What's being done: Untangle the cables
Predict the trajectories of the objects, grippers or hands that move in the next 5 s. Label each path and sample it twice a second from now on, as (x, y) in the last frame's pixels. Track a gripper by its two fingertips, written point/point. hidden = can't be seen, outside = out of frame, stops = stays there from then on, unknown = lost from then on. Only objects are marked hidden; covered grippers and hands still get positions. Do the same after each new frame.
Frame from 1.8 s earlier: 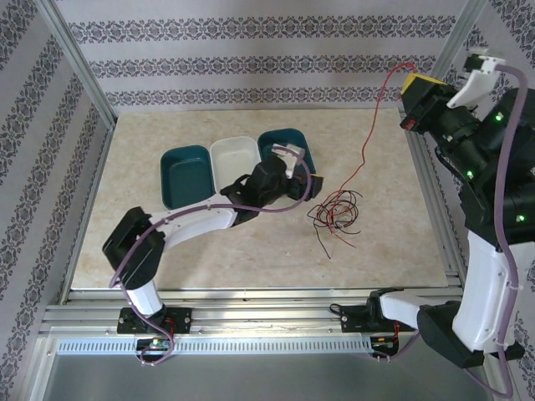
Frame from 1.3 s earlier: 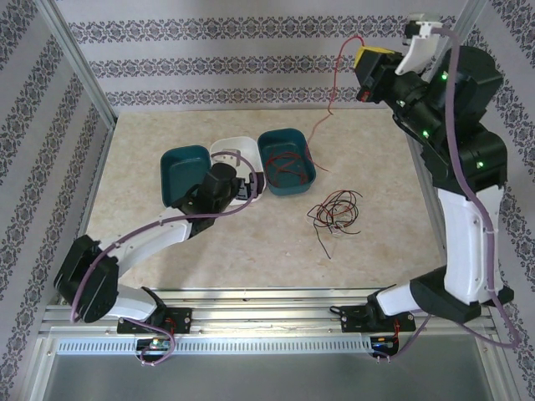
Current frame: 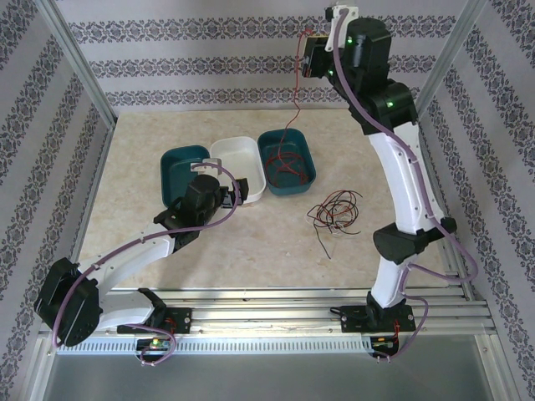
red cable: (292, 116) (288, 130) (292, 151) (288, 161) (285, 166) stops
robot's left gripper: (211, 180)/(240, 180) (212, 182)/(241, 182) (214, 185)/(244, 184) (218, 186)/(246, 186) (217, 186)/(246, 185) (217, 186)/(246, 185) (217, 186)/(246, 185) (218, 187)/(246, 186) (218, 187)/(246, 186) (196, 179)/(226, 174) (189, 180)/(218, 175)
robot's right gripper: (310, 41)/(311, 41) (301, 59)/(302, 59) (302, 109)/(303, 109) (292, 132)/(293, 132) (279, 146)/(280, 146) (274, 144)/(274, 144) (288, 143)/(289, 143) (298, 152)/(304, 151) (295, 144)/(305, 143) (262, 137)/(273, 135) (254, 143)/(263, 140)

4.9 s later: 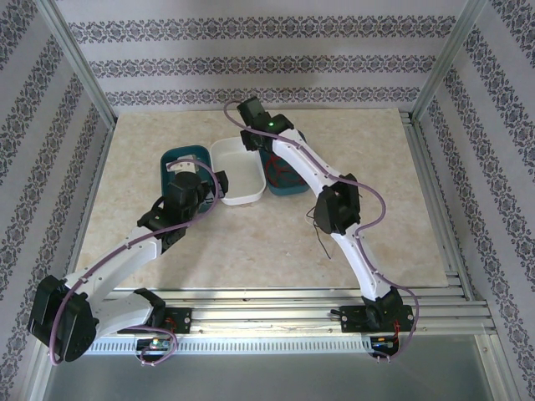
robot's right gripper: (252, 140)/(262, 137) (253, 142)/(261, 140) (255, 147)/(260, 146) (256, 147)/(257, 147) (261, 147)/(261, 147) (283, 135)/(284, 134) (298, 134)/(299, 134) (286, 144)/(287, 144) (277, 154)/(277, 154) (273, 157)/(279, 156) (272, 145)/(286, 141)

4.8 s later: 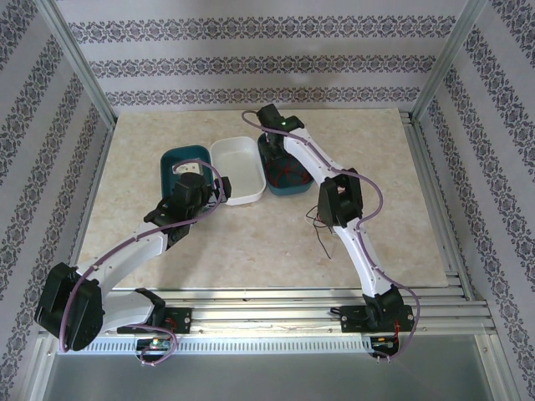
red cable: (337, 210) (337, 210) (337, 210) (337, 210) (337, 210) (337, 210) (337, 210) (337, 210) (338, 209) (338, 206) (334, 193)
robot's left gripper: (194, 186)/(222, 181) (193, 185)/(222, 180) (196, 185)/(224, 181) (256, 180)/(284, 185) (299, 194)/(317, 202) (297, 213)/(310, 217) (299, 214)/(311, 217) (300, 215)/(311, 218) (302, 217)/(312, 220) stops
robot's right gripper: (271, 156)/(281, 153) (274, 136)/(288, 132) (303, 159)/(317, 157) (350, 195)/(363, 198) (345, 185)/(356, 189) (325, 190)/(333, 192) (324, 190)/(332, 192) (325, 191)/(331, 193) (325, 195)/(331, 197) (326, 185)/(326, 185) (335, 161)/(336, 161)

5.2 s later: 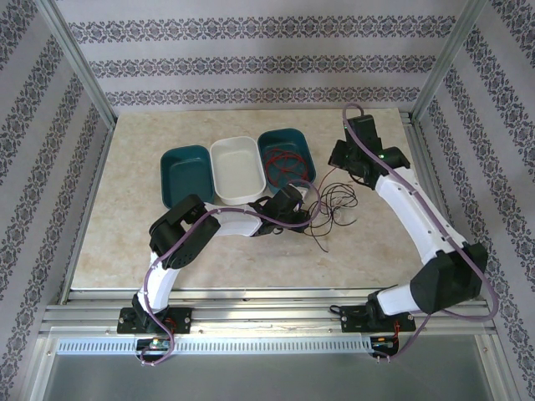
red cable: (332, 185) (336, 179) (379, 187) (349, 166) (304, 164) (286, 160) (282, 164) (284, 170) stops
black cable: (339, 198) (344, 208) stops
robot's left gripper: (306, 219)/(307, 220) (307, 219)/(307, 219) (307, 220)/(307, 220) (294, 209)/(308, 213) (249, 191)/(276, 195) (213, 196)/(242, 196) (210, 196)/(240, 196) (214, 201)/(243, 201) (215, 201)/(244, 202) (216, 200)/(245, 201) (243, 193)/(270, 197)
robot's right gripper: (343, 155)/(343, 155) (365, 139)/(366, 140) (389, 122)/(389, 122) (358, 119)/(359, 119) (304, 113)/(305, 113) (282, 111)/(283, 112) (280, 130)/(280, 130) (282, 159)/(283, 159) (275, 158)/(280, 158) (276, 141)/(291, 141) (327, 159)/(344, 163)

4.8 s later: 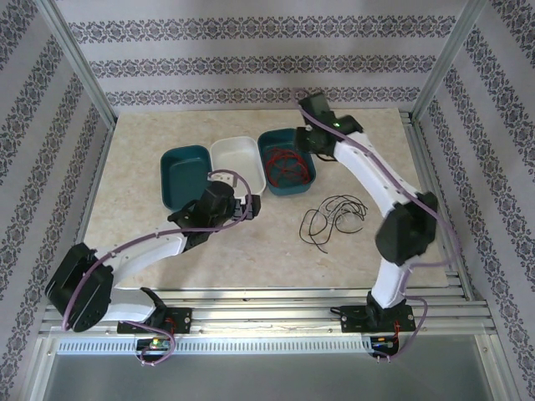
black cable: (345, 208) (345, 208) (340, 208) (335, 209) (329, 209) (324, 207) (319, 204) stops
black cable: (320, 226) (320, 226) (315, 227) (309, 228) (303, 229) (300, 230) (297, 232) stops
white cable: (342, 215) (342, 215) (336, 215) (331, 215) (325, 216) (318, 219) (312, 222) (309, 223) stops
robot's left gripper: (226, 197)/(254, 198) (279, 201)/(302, 208) (300, 210)/(318, 217) (301, 215)/(304, 217) (280, 218)/(281, 219) (271, 215)/(282, 218) (275, 197)/(290, 204) (303, 183)/(315, 197) (311, 180)/(319, 193) (319, 186)/(319, 186) (316, 174)/(317, 174)
robot's right gripper: (301, 142)/(316, 144) (344, 191)/(364, 198) (346, 201)/(362, 208) (348, 209)/(354, 211) (335, 211)/(336, 211) (325, 197)/(325, 197) (328, 190)/(329, 190) (326, 190)/(326, 191) (323, 191)/(324, 191) (327, 192)/(334, 194) (346, 194)/(364, 203)

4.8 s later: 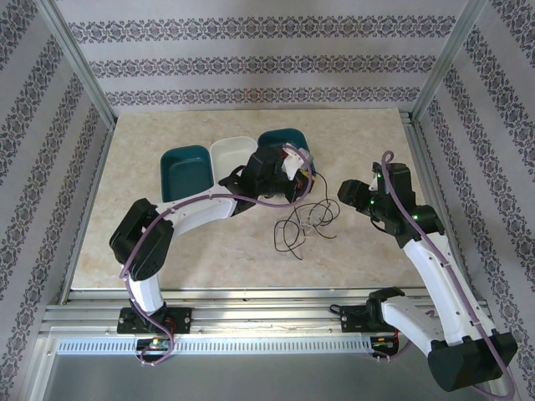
black cable: (321, 205) (318, 196) (323, 184) (327, 172) (333, 163) (338, 153) (310, 129) (268, 97) (241, 80) (243, 102) (237, 122)
white cable: (308, 223) (301, 222) (303, 221) (303, 218) (306, 216) (314, 213) (315, 215) (312, 219) stops
robot's left gripper: (315, 180)/(315, 180) (319, 169)/(319, 169) (331, 136)/(332, 137) (335, 114)/(335, 114) (342, 103)/(342, 103) (343, 106)/(343, 106) (300, 61)/(300, 61) (247, 29)/(248, 29) (232, 16)/(233, 16) (224, 47)/(225, 47) (226, 83)/(226, 83)
robot's right gripper: (343, 190)/(360, 197) (343, 208)/(361, 217) (346, 210)/(363, 219) (348, 202)/(364, 209) (326, 205)/(346, 204) (323, 201)/(339, 202) (324, 205)/(340, 207) (326, 207)/(353, 211) (323, 210)/(351, 212) (332, 205)/(361, 211) (341, 205)/(371, 212)

